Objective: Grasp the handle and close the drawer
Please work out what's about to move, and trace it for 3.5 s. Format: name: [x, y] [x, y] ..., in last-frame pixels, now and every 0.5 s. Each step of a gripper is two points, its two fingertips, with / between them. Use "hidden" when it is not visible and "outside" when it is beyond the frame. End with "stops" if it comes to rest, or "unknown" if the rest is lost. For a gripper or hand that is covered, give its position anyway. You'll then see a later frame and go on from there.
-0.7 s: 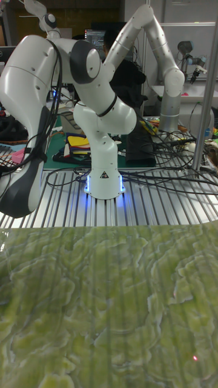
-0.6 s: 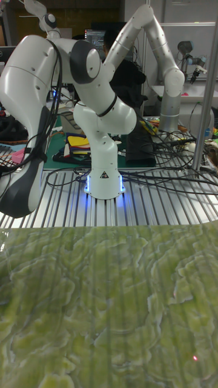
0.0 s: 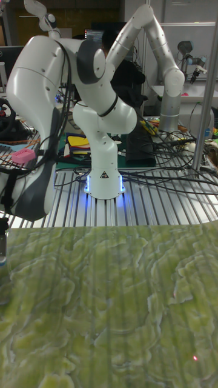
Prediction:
robot gripper: outside outside [2, 271]/[15, 295] [5, 265]/[22, 286] [11, 256]/[33, 273] [16, 246]/[44, 259] [21, 240]/[53, 248] [25, 235]/[59, 240]

